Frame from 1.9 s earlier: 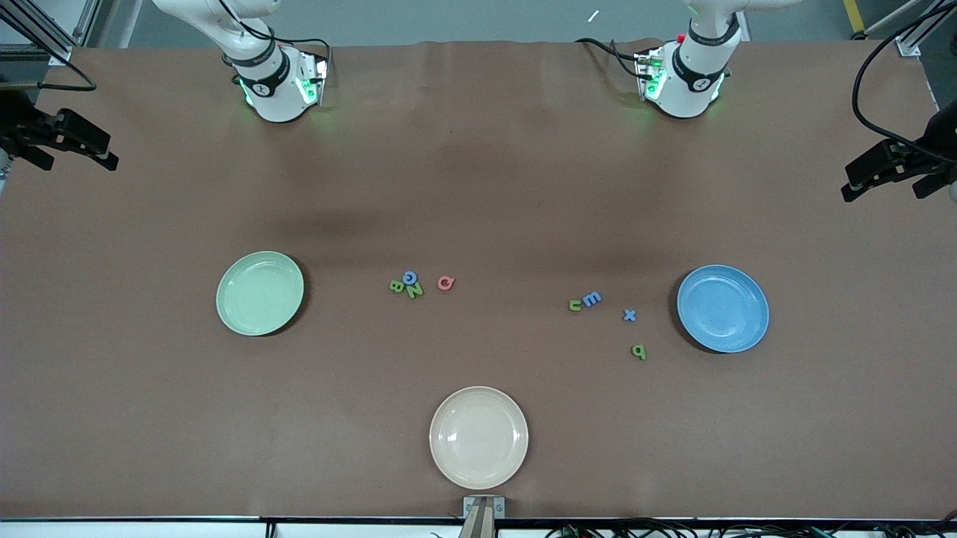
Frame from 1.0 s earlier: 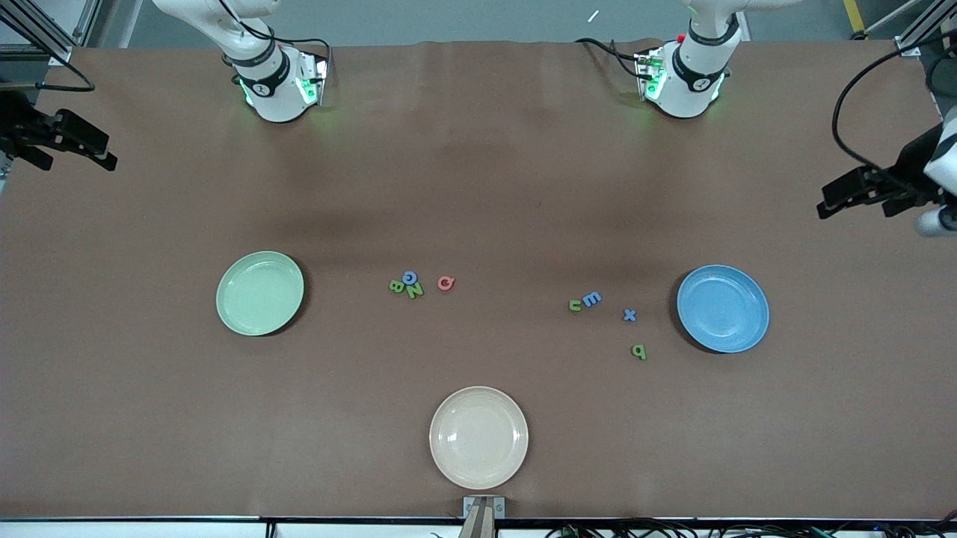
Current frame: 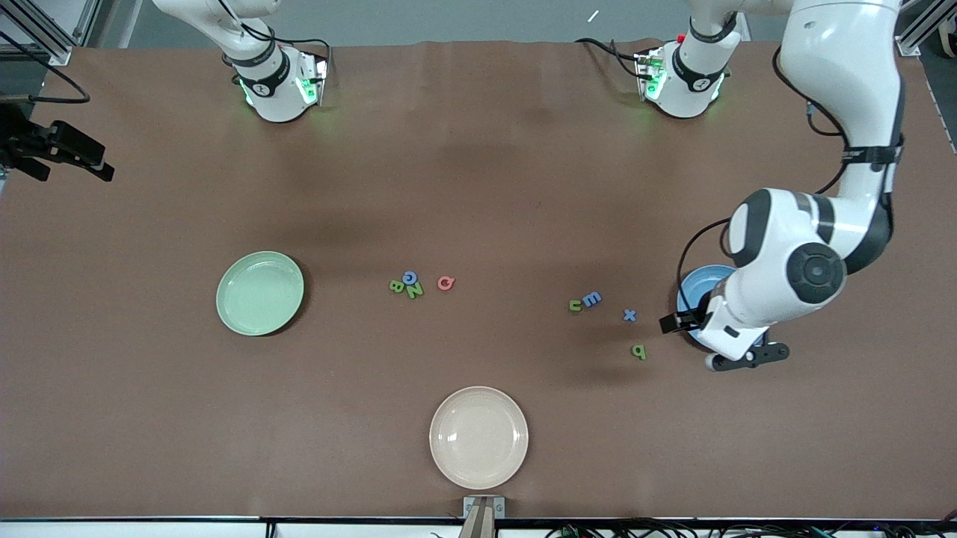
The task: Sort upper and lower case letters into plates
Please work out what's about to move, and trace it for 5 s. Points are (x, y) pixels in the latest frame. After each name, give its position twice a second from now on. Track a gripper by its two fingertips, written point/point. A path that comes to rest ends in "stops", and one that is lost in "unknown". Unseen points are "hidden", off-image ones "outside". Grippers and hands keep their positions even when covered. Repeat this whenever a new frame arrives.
robot's left gripper: (668, 329)/(711, 321) (625, 351)/(662, 338) (625, 350)/(661, 338) (626, 353)/(654, 343) (628, 352)/(648, 344) (631, 355)/(645, 350) (633, 360)/(644, 357) (674, 349)/(686, 345) (708, 311)/(720, 308) (712, 306)/(724, 303) (712, 300)/(723, 298)
robot's right gripper: (51, 176)/(110, 176) (53, 177)/(112, 177) (69, 202)/(123, 204) (83, 232)/(135, 236) (70, 245)/(117, 261) (173, 243)/(195, 282) (249, 224)/(261, 264) (318, 254)/(327, 291) (345, 285)/(350, 313) (364, 283)/(369, 311) (383, 279)/(386, 306)

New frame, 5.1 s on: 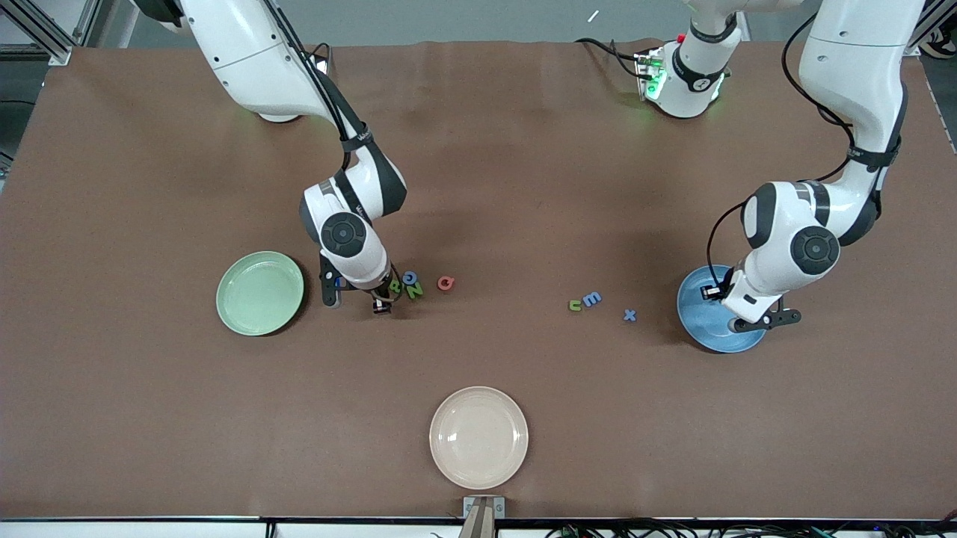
green letter B: (396, 285) hidden hidden hidden hidden hidden hidden (292, 285) stops
robot's left gripper: (711, 299)/(722, 297) (708, 293)/(720, 291) (692, 310)/(732, 303) (644, 312)/(684, 306) (610, 314)/(648, 309) (614, 318)/(645, 314) (619, 318)/(637, 316) (627, 320)/(638, 319) (676, 318)/(688, 316) (720, 311)/(733, 310) (731, 310)/(743, 310)
robot's right gripper: (384, 278)/(387, 305) (394, 273)/(398, 298) (394, 280)/(396, 293) (365, 286)/(367, 296) (293, 277)/(296, 288) (280, 282)/(284, 292) (288, 282)/(291, 292) (277, 262)/(290, 293) (287, 262)/(300, 300) (346, 265)/(355, 303) (394, 268)/(397, 306)

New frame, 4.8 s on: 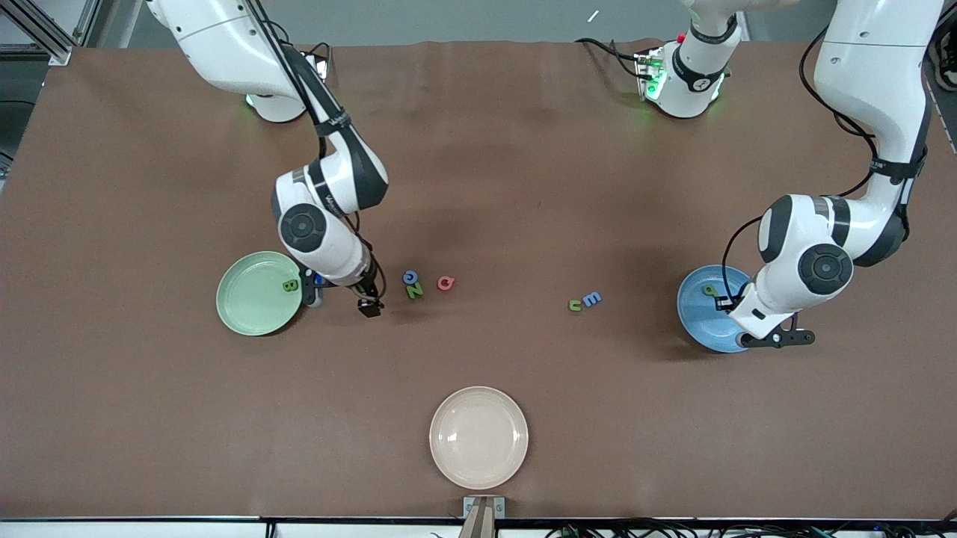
red letter Q: (446, 282) (446, 282) (446, 282) (446, 282) (446, 282) (446, 282) (446, 282) hidden hidden (301, 295) (278, 282)
robot's left gripper: (729, 310)/(741, 310) (732, 311)/(745, 311) (729, 311)/(741, 310) (728, 311)/(741, 310) (706, 317)/(744, 317) (664, 313)/(704, 308) (621, 306)/(661, 297) (610, 309)/(643, 289) (610, 315)/(630, 283) (607, 320)/(606, 281) (601, 326)/(591, 288)
robot's right gripper: (375, 268)/(380, 306) (414, 266)/(417, 304) (432, 267)/(434, 304) (439, 261)/(442, 297) (440, 263)/(442, 294) (442, 269)/(444, 294) (444, 276)/(445, 291) (436, 281)/(438, 295) (357, 300)/(360, 316) (293, 292)/(298, 305) (267, 280)/(272, 293)

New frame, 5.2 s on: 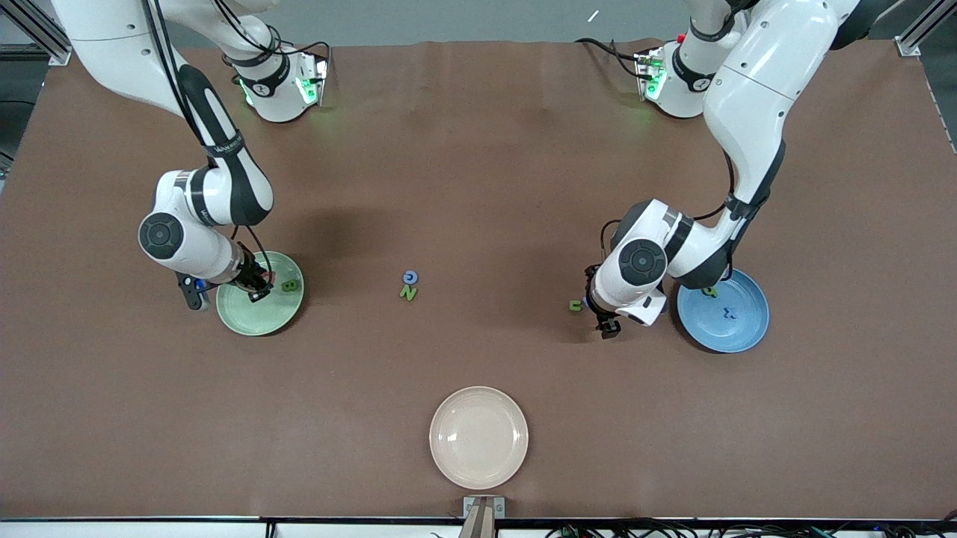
robot's left gripper: (600, 327)/(589, 290) (596, 324)/(586, 290) (595, 322)/(586, 290) (593, 319)/(587, 296) (594, 318)/(590, 305) (596, 322)/(595, 311) (610, 325)/(615, 314) (660, 316)/(669, 309) (714, 300)/(726, 297) (729, 289)/(740, 286) (727, 288)/(738, 285)
robot's right gripper: (263, 274)/(268, 287) (264, 269)/(270, 281) (259, 262)/(271, 289) (262, 264)/(275, 301) (315, 267)/(338, 299) (347, 262)/(379, 284) (373, 273)/(406, 289) (387, 279)/(412, 290) (389, 285)/(413, 296) (394, 289)/(417, 299) (395, 290)/(415, 299)

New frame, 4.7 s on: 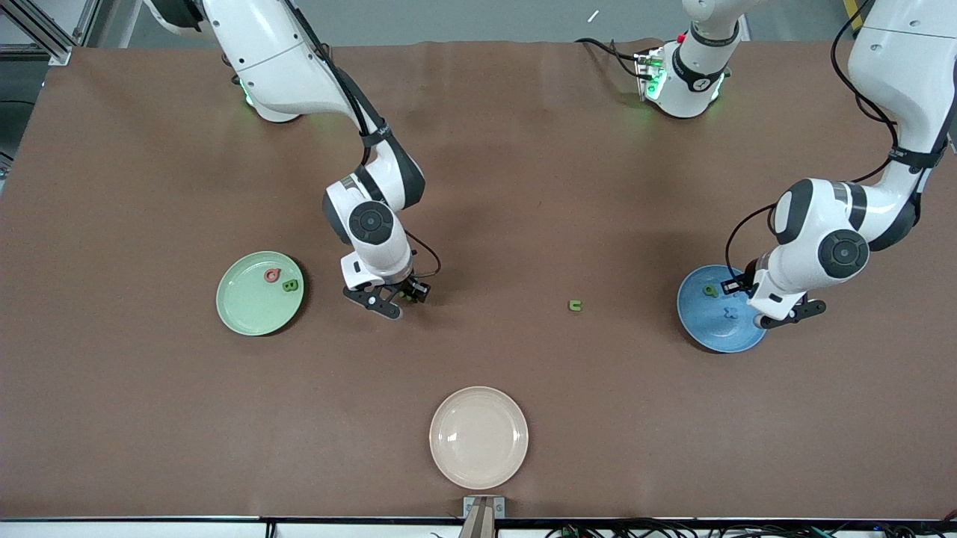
robot's left gripper: (730, 287)/(741, 284) (724, 289)/(735, 285) (716, 294)/(746, 283) (679, 306)/(718, 299) (644, 304)/(685, 300) (606, 304)/(647, 304) (572, 303)/(612, 304) (560, 304)/(597, 306) (557, 306)/(591, 306) (559, 309)/(590, 310) (563, 312)/(582, 312)
robot's right gripper: (395, 289)/(417, 299) (396, 290)/(415, 299) (397, 291)/(413, 298) (391, 295)/(403, 302) (330, 300)/(342, 308) (251, 282)/(264, 288) (219, 284)/(231, 290) (235, 293)/(246, 298) (237, 291)/(249, 297) (223, 276)/(256, 291) (283, 262)/(313, 285)

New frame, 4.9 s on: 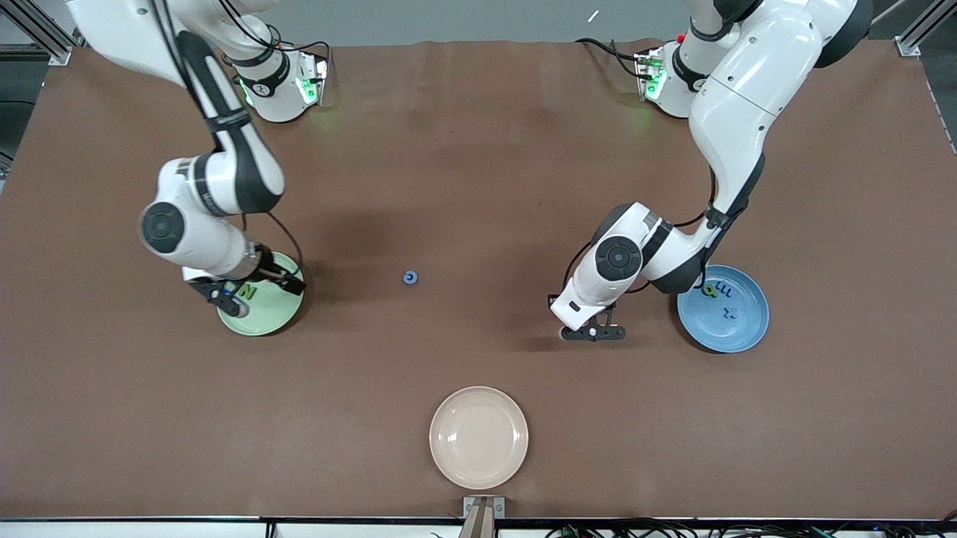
blue letter G: (410, 278) (410, 278) (410, 278) (410, 278) hidden hidden hidden hidden (274, 299) stops
robot's left gripper: (562, 312)/(582, 312) (572, 315)/(577, 315) (590, 323)/(594, 323) (574, 315)/(594, 314) (566, 308)/(590, 306) (564, 306)/(588, 304) (564, 304)/(583, 302) (568, 304)/(579, 303) (601, 312)/(613, 310) (670, 310)/(682, 310) (705, 308)/(717, 309)
robot's right gripper: (272, 265)/(302, 287) (349, 255)/(374, 281) (385, 265)/(408, 292) (394, 270)/(411, 289) (403, 270)/(417, 285) (404, 275)/(412, 285) (341, 287)/(351, 297) (279, 283)/(290, 293) (265, 294)/(275, 304) (262, 301)/(272, 311) (266, 303)/(276, 312)

